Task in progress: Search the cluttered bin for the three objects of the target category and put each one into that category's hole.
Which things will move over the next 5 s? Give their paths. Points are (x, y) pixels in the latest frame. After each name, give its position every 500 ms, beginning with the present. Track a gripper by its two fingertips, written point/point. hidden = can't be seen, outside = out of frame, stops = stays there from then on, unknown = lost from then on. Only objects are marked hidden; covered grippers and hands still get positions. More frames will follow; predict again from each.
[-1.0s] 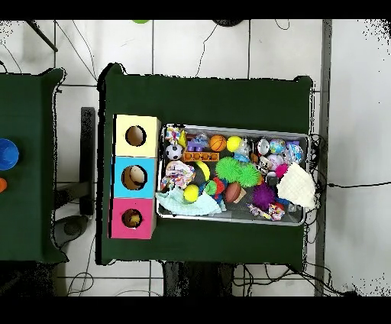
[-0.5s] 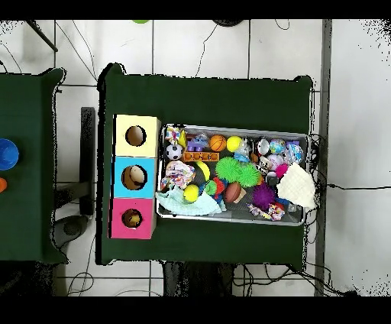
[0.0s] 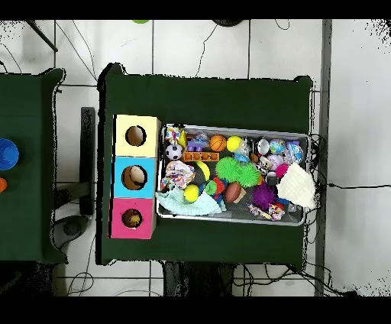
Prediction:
gripper: outside outside outside outside (387, 202)/outside (361, 199)/(374, 201) (330, 197)/(341, 200) (303, 205)/(312, 207) (299, 203)/(307, 205) (308, 192)/(317, 194) (324, 186)/(333, 189)

